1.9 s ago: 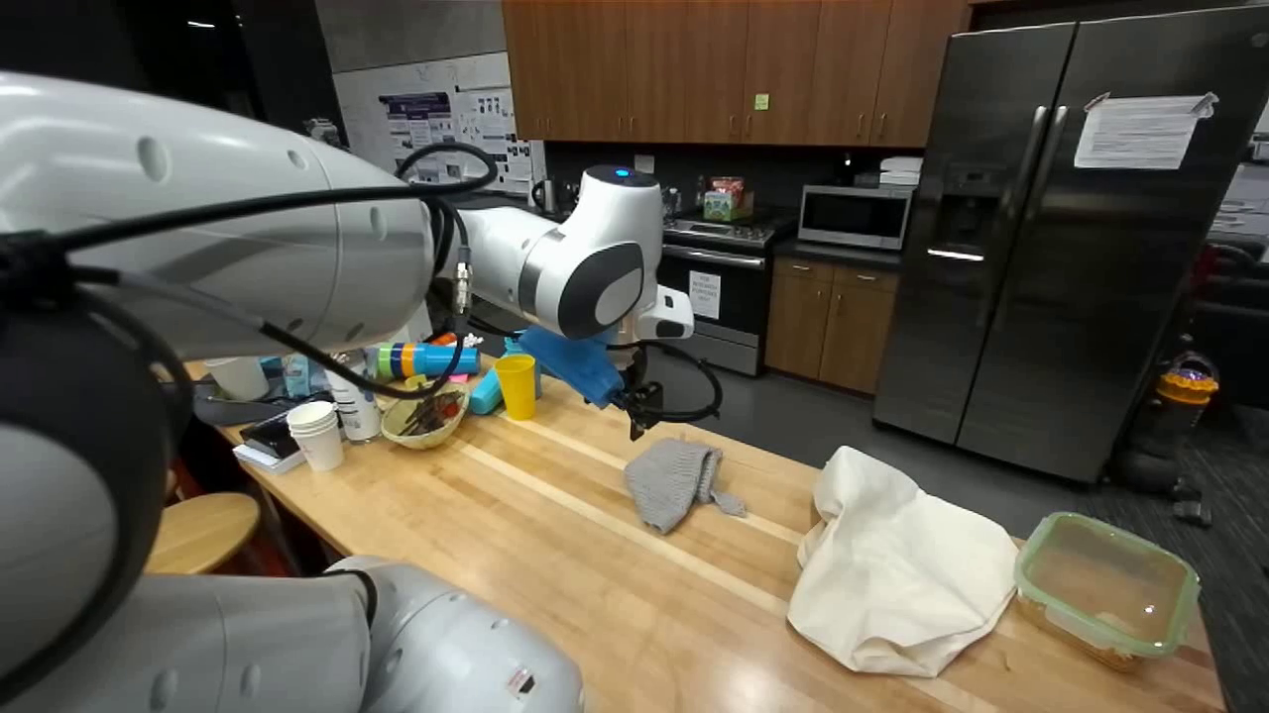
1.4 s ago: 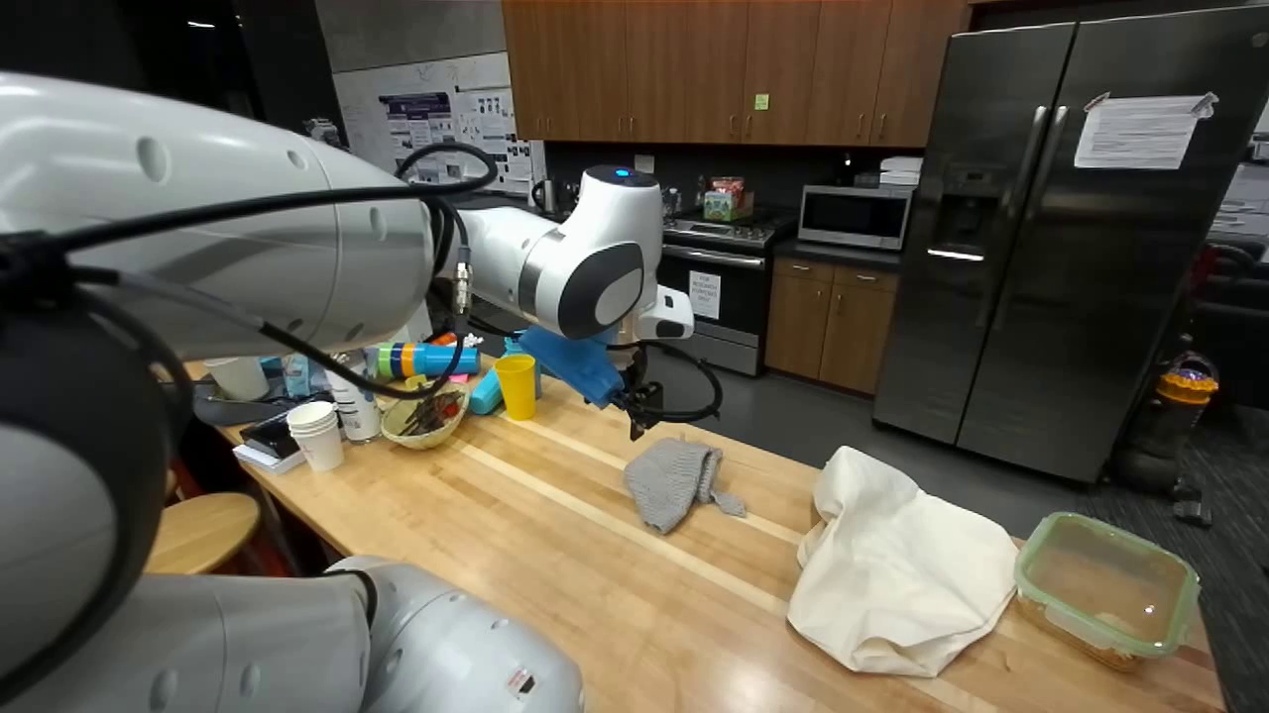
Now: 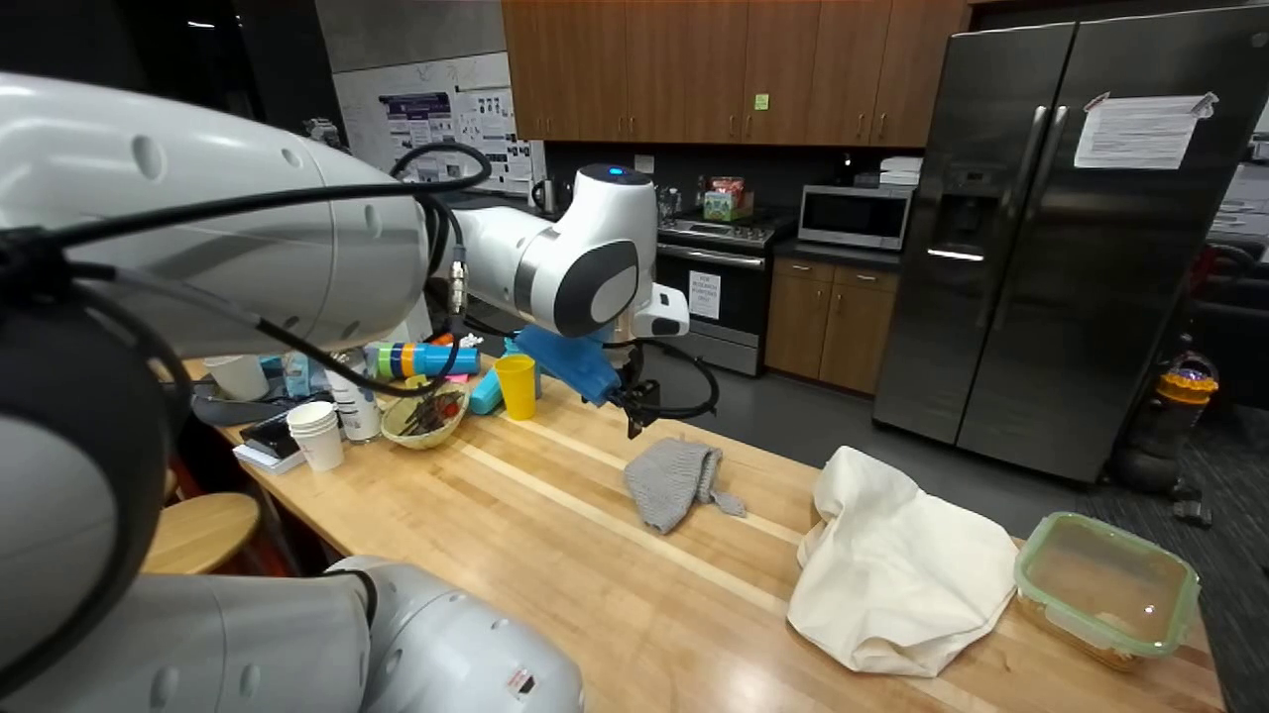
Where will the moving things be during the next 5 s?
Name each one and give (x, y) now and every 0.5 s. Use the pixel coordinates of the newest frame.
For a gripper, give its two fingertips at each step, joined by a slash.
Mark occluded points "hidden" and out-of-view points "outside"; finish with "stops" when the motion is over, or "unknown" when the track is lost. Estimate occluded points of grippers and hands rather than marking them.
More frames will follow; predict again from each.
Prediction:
gripper: (634, 435)/(591, 403) (621, 418)/(577, 394) (618, 413)/(575, 397) (623, 440)/(581, 428) (637, 453)/(600, 446) (640, 452)/(604, 445) (635, 454)/(603, 445) (633, 458)/(610, 447) (646, 458)/(628, 448) (659, 456)/(642, 448) (669, 467)/(653, 461)

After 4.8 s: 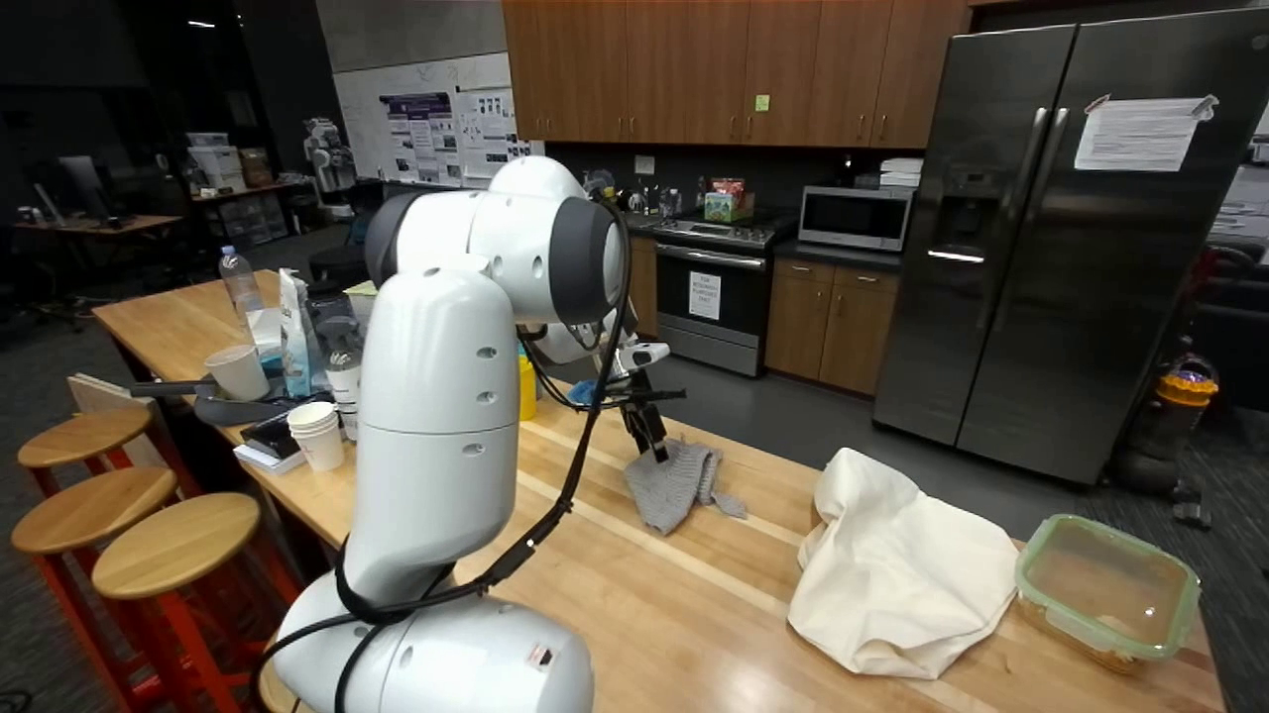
gray knitted cloth: (674, 481) (674, 483) (676, 485) (683, 492) (682, 491) (666, 458) (636, 397) (613, 366) (611, 387) (617, 432) (623, 477)
gripper: (664, 460)/(648, 453) (672, 469)/(658, 465) (668, 475)/(660, 471) (674, 481)/(672, 480) (671, 479)/(669, 478) (666, 441)/(663, 440) (642, 371)/(639, 370) (617, 324)/(615, 324) (620, 360)/(617, 360) (627, 415)/(625, 414) (631, 452)/(628, 451)

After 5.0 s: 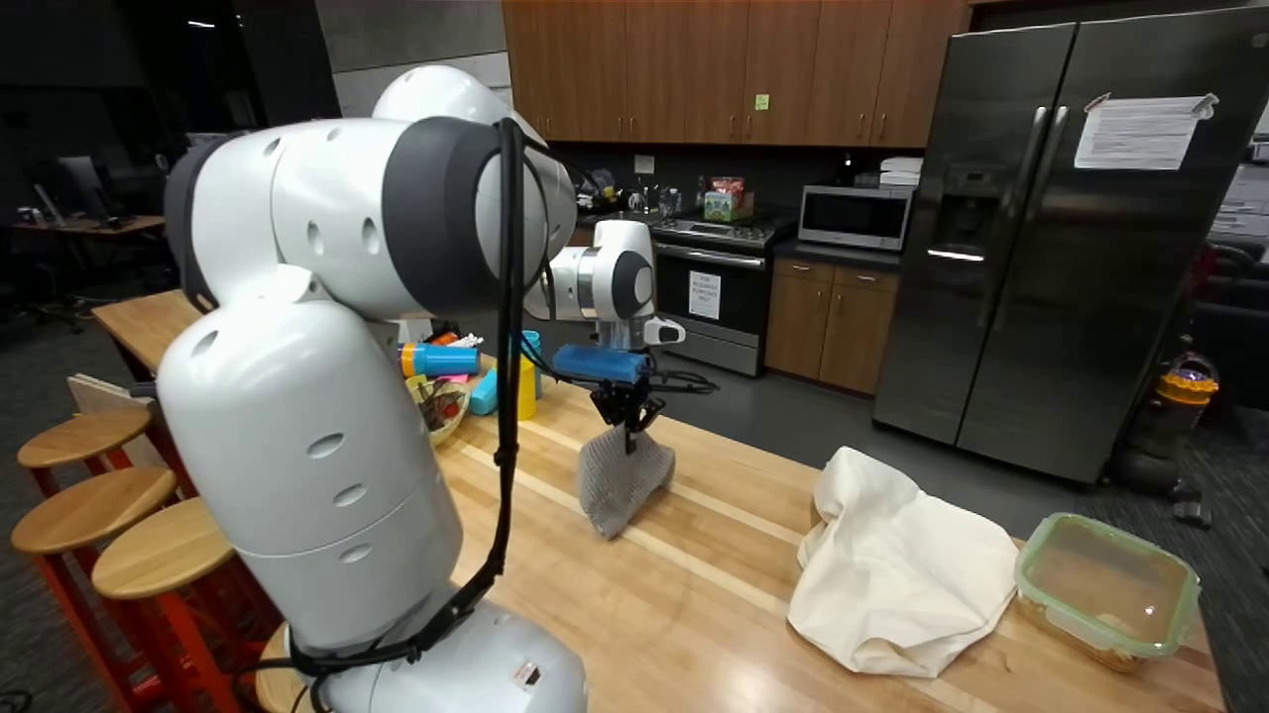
gray knitted cloth: (623, 477) (614, 503) (612, 513) (614, 510) (623, 502) (649, 497) (685, 512) (710, 518) (708, 508) (706, 498) (704, 496)
gripper: (631, 452)/(628, 451) (620, 486)/(617, 485) (618, 501)/(615, 500) (620, 493)/(618, 492) (627, 483)/(625, 482) (661, 479)/(658, 478) (701, 502)/(698, 501) (721, 507)/(719, 506) (724, 490)/(721, 488) (720, 477)/(717, 476) (716, 472)/(713, 470)

